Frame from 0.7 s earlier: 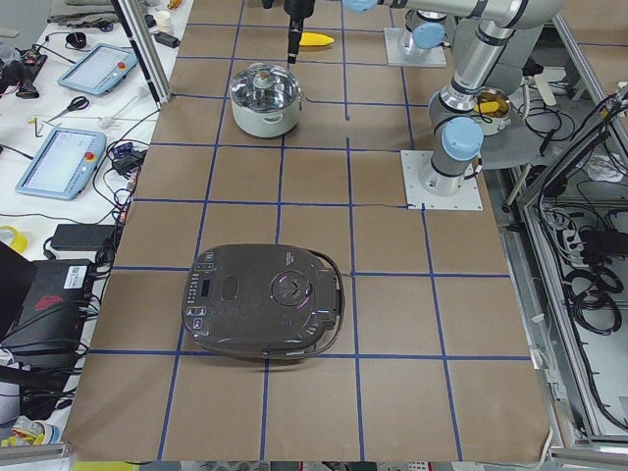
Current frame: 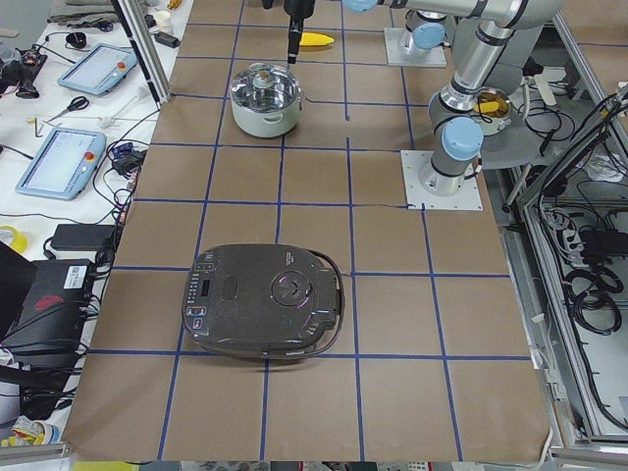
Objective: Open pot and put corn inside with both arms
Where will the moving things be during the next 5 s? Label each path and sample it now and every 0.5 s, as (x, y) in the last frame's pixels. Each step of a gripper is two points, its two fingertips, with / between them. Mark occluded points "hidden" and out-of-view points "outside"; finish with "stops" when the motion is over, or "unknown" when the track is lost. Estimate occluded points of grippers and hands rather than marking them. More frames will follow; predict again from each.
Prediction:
right gripper: (291, 64)/(292, 56) (292, 64)/(293, 56) (293, 64)/(294, 56) (294, 65)/(294, 57) (295, 67)/(295, 58) (284, 64)/(284, 55) (270, 63)/(271, 54) (257, 77)/(258, 68) (256, 84)/(257, 74) stops

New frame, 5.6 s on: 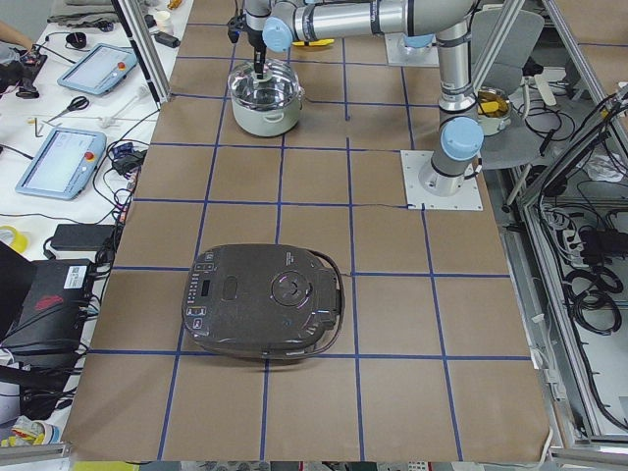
glass pot lid: (263, 82) (257, 83) (264, 128) (273, 179) (275, 197) (276, 201) stops
yellow corn cob: (312, 39) (312, 39) (301, 31) (288, 21) (270, 34) (265, 58) (263, 81) (264, 89) (265, 96) stops
left gripper: (305, 44)/(305, 38) (305, 44)/(305, 38) (294, 36)/(294, 30) (281, 26)/(281, 20) (262, 39)/(262, 33) (256, 63)/(256, 56) (253, 84)/(253, 77) (254, 73)/(254, 66) (254, 63)/(255, 54) (254, 56)/(255, 47) outside
right gripper: (259, 79)/(260, 74) (253, 80)/(253, 75) (259, 127)/(260, 121) (267, 179)/(268, 173) (270, 197)/(271, 191) (271, 201)/(271, 195) (271, 201)/(271, 195) (271, 202)/(271, 194) (271, 203)/(272, 192) (273, 183)/(274, 172) (279, 126)/(280, 115)

